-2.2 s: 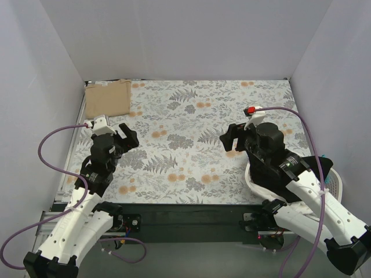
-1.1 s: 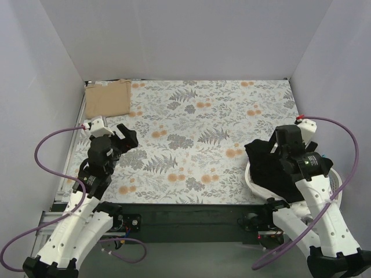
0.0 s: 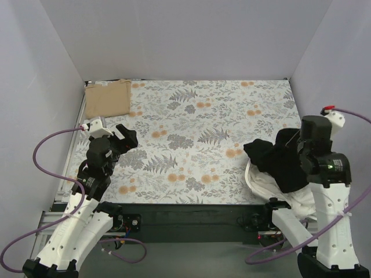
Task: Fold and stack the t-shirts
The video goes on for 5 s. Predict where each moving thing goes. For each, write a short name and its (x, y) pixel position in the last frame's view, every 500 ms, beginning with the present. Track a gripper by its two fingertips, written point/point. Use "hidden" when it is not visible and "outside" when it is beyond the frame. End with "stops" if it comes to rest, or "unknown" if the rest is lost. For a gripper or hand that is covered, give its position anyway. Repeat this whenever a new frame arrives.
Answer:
black t-shirt: (285, 159) (281, 124) (240, 99) (217, 126) (207, 151) (207, 151) (207, 151) (207, 150) (202, 150) (184, 150) (184, 152)
robot's left gripper: (124, 139)/(131, 126) (124, 139)/(131, 126) (125, 139)/(131, 126) (125, 139)/(132, 126) (131, 142)/(139, 131) (179, 173)/(191, 167) (216, 176)/(229, 171) (219, 176)/(227, 173) (206, 165)/(206, 165) (166, 144)/(166, 144) (156, 150)/(156, 150)
robot's right gripper: (297, 141)/(297, 141) (302, 92)/(302, 92) (275, 55)/(275, 55) (210, 99)/(210, 99) (216, 130)/(237, 130) (229, 151)/(250, 152) (234, 149)/(254, 152) (239, 148)/(259, 152) (239, 150)/(259, 153) (218, 150)/(234, 149) (199, 154)/(214, 152)

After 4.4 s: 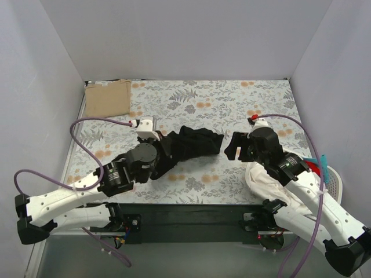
black t-shirt: (184, 150) (184, 152) (184, 153) (184, 153) (182, 141) (181, 138) (185, 151) (185, 155) (185, 156) (185, 156) (185, 146)
robot's left gripper: (174, 136)/(174, 136) (157, 150)/(157, 150) (159, 152)/(159, 152) (160, 154)/(160, 154) (148, 146)/(148, 146) (142, 128)/(142, 128) (138, 142)/(138, 142) (143, 142)/(143, 142) (144, 143)/(144, 143) (145, 143)/(145, 143) (136, 142)/(136, 142)
robot's right gripper: (226, 150)/(243, 150) (205, 155)/(220, 154) (187, 155)/(201, 153) (174, 162)/(184, 159) (187, 141)/(187, 141) (210, 137)/(210, 137) (214, 157)/(229, 156) (200, 150)/(216, 149) (202, 155)/(217, 156) (200, 153)/(205, 153) (213, 130)/(213, 130)

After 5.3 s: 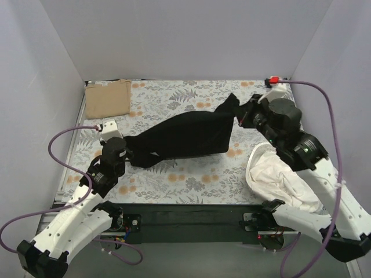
black t-shirt: (185, 135) (180, 154) (180, 155) (180, 156) (180, 156) (180, 156) (180, 156) (180, 156) (180, 156) (181, 154) (187, 146)
robot's left gripper: (124, 140)/(124, 140) (121, 138)/(121, 138) (132, 139)/(132, 139) (134, 140)/(134, 140) (135, 139)/(135, 139) (135, 139)/(135, 139) (136, 139)/(136, 139) (136, 140)/(136, 140) (136, 140)/(136, 140) (135, 140)/(135, 140) (131, 140)/(131, 140)
robot's right gripper: (237, 109)/(237, 109) (229, 161)/(238, 162) (219, 154)/(229, 155) (217, 164)/(226, 165) (215, 164)/(222, 164) (217, 162)/(220, 162) (220, 161)/(222, 161) (218, 160)/(222, 159) (217, 161)/(220, 161) (220, 157)/(220, 157) (242, 134)/(242, 134)

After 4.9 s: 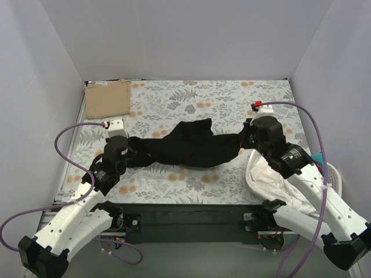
black t-shirt: (186, 147) (191, 144) (181, 147) (173, 154) (176, 173) (174, 172) (172, 170) (172, 170) (171, 171) (182, 161) (199, 148)
robot's left gripper: (131, 140)/(131, 140) (128, 139)/(128, 139) (115, 124)/(115, 124) (134, 129)/(134, 129) (135, 140)/(135, 140) (129, 139)/(129, 139) (128, 139)/(128, 139) (128, 139)/(128, 139) (128, 140)/(128, 140) (138, 139)/(138, 139) (154, 129)/(154, 129)
robot's right gripper: (240, 134)/(240, 134) (259, 131)/(259, 131) (284, 104)/(284, 104) (245, 130)/(245, 130) (233, 154)/(238, 154) (230, 159)/(239, 160) (229, 160)/(238, 160) (227, 158)/(235, 158) (230, 159)/(231, 159) (236, 130)/(236, 130) (284, 111)/(284, 111)

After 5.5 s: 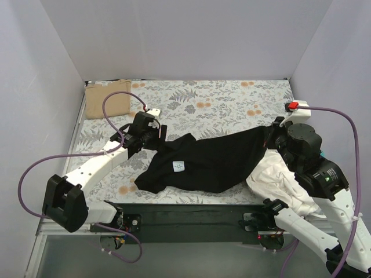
black t-shirt: (203, 162) (203, 163) (203, 163) (203, 163) (203, 163) (203, 163) (198, 160) (191, 139) (177, 122) (169, 141) (173, 158)
robot's left gripper: (156, 148)/(167, 142) (166, 152)/(176, 146) (172, 154)/(181, 147) (173, 153)/(182, 145) (178, 146)/(182, 142) (181, 147)/(182, 145) (174, 133)/(174, 133) (152, 115)/(152, 115) (111, 75)/(111, 75) (42, 91)/(42, 91) (123, 80)/(123, 80)
robot's right gripper: (267, 128)/(267, 128) (265, 132)/(265, 132) (264, 134)/(264, 134) (264, 136)/(264, 136) (264, 137)/(264, 137) (263, 137)/(263, 137) (263, 138)/(263, 138) (256, 132)/(256, 132) (273, 88)/(273, 88) (322, 95)/(322, 95) (266, 93)/(266, 93)

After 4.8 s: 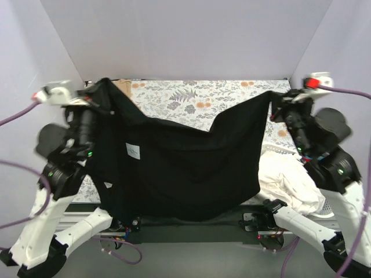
black t-shirt: (174, 160) (169, 155) (162, 149) (158, 151) (169, 153) (180, 154) (181, 154) (181, 154) (180, 154) stops
robot's left gripper: (111, 80)/(111, 80) (137, 68)/(137, 68) (55, 84)/(55, 84) (51, 70)/(51, 70) (157, 80)/(157, 80) (148, 70)/(161, 59) (141, 126)/(154, 114) (142, 135)/(149, 121) (145, 143)/(151, 127) (141, 142)/(147, 127) (132, 145)/(139, 130)
robot's right gripper: (273, 92)/(273, 92) (256, 84)/(256, 84) (294, 88)/(294, 88) (315, 89)/(315, 89) (253, 100)/(253, 100) (244, 87)/(263, 89) (210, 122)/(227, 120) (208, 133)/(224, 133) (209, 136)/(225, 136) (210, 136)/(226, 136) (212, 137)/(229, 137)

